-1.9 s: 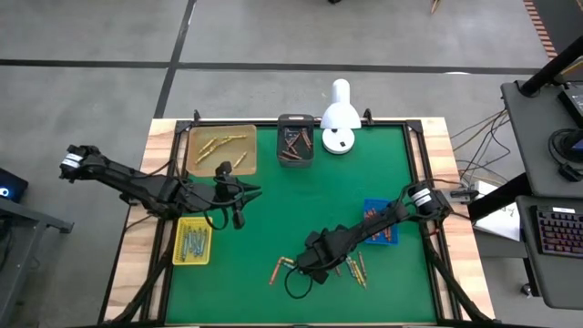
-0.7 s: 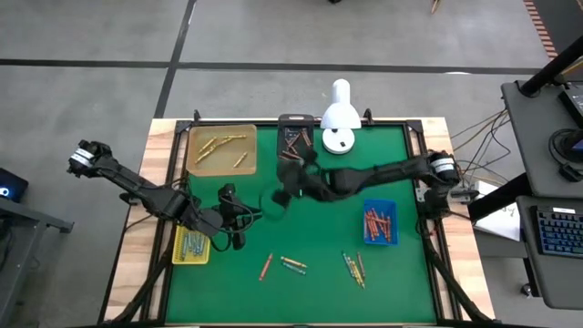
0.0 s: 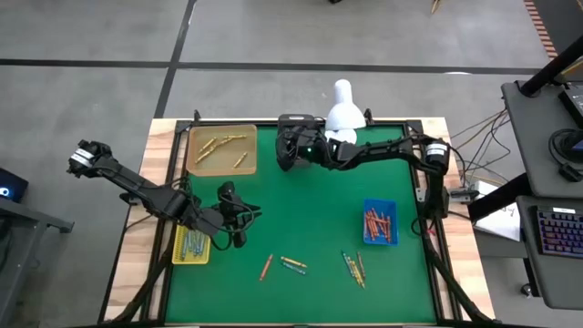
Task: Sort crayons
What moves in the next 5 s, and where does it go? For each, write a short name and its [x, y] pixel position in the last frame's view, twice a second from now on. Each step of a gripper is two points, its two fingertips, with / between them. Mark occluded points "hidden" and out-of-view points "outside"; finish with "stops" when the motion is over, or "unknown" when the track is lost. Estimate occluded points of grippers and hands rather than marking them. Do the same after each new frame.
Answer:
robot's left gripper: [260, 209]/[261, 212] [261, 211]/[262, 214] [262, 209]/[263, 212] [262, 228]/[263, 231] [265, 254]/[266, 256] [266, 261]/[267, 262] [260, 264]/[262, 265] [263, 271]/[265, 277] [263, 266]/[267, 273] [265, 266]/[268, 274] [264, 269]/[265, 270]
robot's right gripper: [283, 137]/[283, 137] [283, 139]/[283, 139] [283, 139]/[286, 136] [270, 160]/[273, 156] [288, 202]/[289, 198] [304, 247]/[303, 243] [317, 273]/[317, 269] stops

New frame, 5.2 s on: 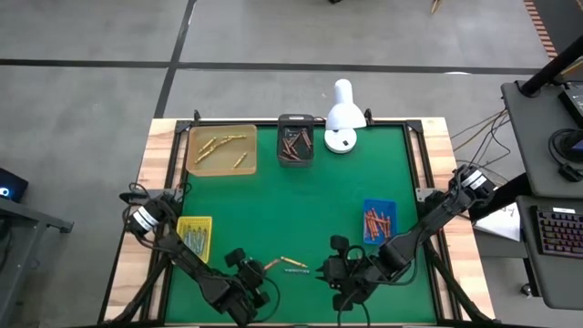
red crayon: [268, 267] [271, 266] [287, 276] [274, 263] [273, 258] [271, 254] [271, 249] [274, 248] hidden hidden hidden
robot's left gripper: [262, 269]/[263, 269] [270, 265]/[270, 265] [282, 274]/[282, 274] [275, 264]/[275, 264] [269, 259]/[269, 259] [271, 254]/[271, 254] [272, 250]/[272, 252] [272, 241]/[273, 249] [268, 225]/[272, 236] stops
robot's right gripper: [318, 277]/[317, 273] [306, 272]/[306, 268] [298, 271]/[298, 266] [295, 272]/[295, 268] [285, 270]/[284, 259] [277, 267]/[274, 253] [272, 253]/[272, 252] [272, 250]/[272, 249] [309, 228]/[309, 227] [380, 212]/[381, 211] [377, 210]/[379, 207]

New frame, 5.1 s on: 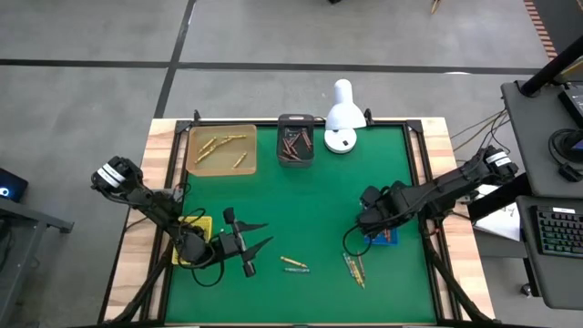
yellow crayon: [293, 261] [293, 261] [293, 261] [293, 261] [293, 261] [293, 261] [293, 261] [293, 261] [294, 260] [292, 247] [278, 214]
robot's left gripper: [269, 225]/[273, 236] [269, 225]/[273, 236] [281, 236]/[283, 247] [286, 249]/[285, 259] [293, 257]/[291, 266] [289, 253]/[287, 262] [289, 253]/[288, 262] [290, 253]/[289, 263] [290, 255]/[290, 263] [290, 249]/[290, 250] [283, 229]/[283, 229]
robot's right gripper: [376, 211]/[380, 207] [363, 212]/[367, 207] [337, 220]/[340, 213] stops

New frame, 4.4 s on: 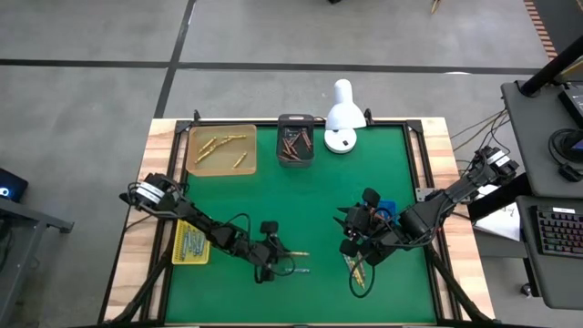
yellow crayon: [295, 253] [281, 220] [255, 177] [226, 144] [221, 148] stops
robot's left gripper: [289, 252]/[289, 253] [288, 237]/[288, 237] [247, 172]/[247, 172] [218, 144]/[218, 144] [215, 146]/[217, 148] [235, 151]/[237, 153] [263, 175]/[264, 178] [266, 180]/[267, 183] [267, 176]/[268, 179] stops
robot's right gripper: [334, 217]/[337, 210] [334, 217]/[337, 210] [333, 213]/[336, 207] [331, 200]/[335, 193] [330, 187]/[334, 182] [321, 212]/[324, 207] [331, 262]/[334, 258] [380, 283]/[384, 280] [367, 274]/[371, 271] [361, 270]/[366, 267] [359, 269]/[368, 263]

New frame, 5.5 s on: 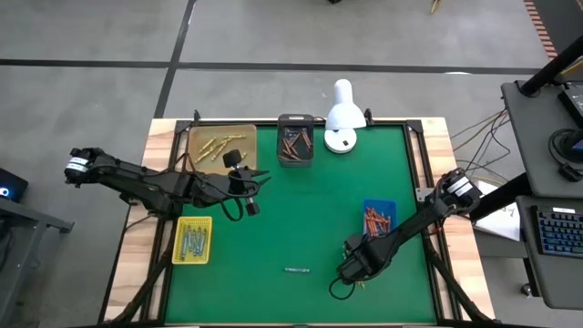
robot's left gripper: [269, 172]/[270, 176] [269, 172]/[270, 176] [269, 172]/[270, 176] [269, 172]/[271, 176] [272, 179]/[274, 183] [263, 186]/[264, 191] [253, 184]/[254, 188] [251, 179]/[252, 183] [251, 179]/[252, 184] [251, 183]/[252, 187] [263, 196]/[264, 200]
robot's right gripper: [360, 267]/[368, 262] [362, 267]/[366, 264] [364, 264]/[364, 264] [360, 264]/[360, 264] [335, 257]/[335, 256] [305, 219]/[305, 219] [276, 152]/[276, 152] [286, 132]/[286, 132] [282, 138]/[286, 135] [280, 153]/[284, 147] [295, 197]/[296, 191]

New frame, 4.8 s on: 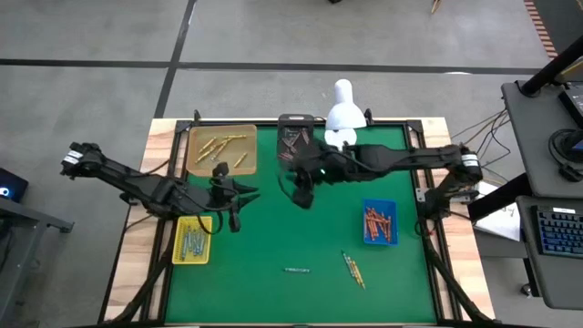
blue crayon: [297, 270] [297, 270] [297, 270] [297, 270] [297, 270] [298, 272] [261, 246] [221, 219] hidden hidden hidden
robot's left gripper: [258, 190]/[259, 193] [274, 216]/[275, 220] [292, 254]/[292, 258] [299, 270]/[299, 280] [295, 267]/[296, 277] [295, 272]/[295, 272] [267, 250]/[267, 250] [208, 228]/[208, 228] [189, 229]/[189, 229] [189, 229]/[189, 230] [189, 232]/[191, 234]
robot's right gripper: [286, 176]/[288, 170] [312, 224]/[313, 218] [335, 248]/[335, 242] [352, 280]/[351, 274] [353, 291]/[352, 286] [345, 288]/[345, 283] [336, 290]/[336, 285] [324, 293]/[324, 288] stops

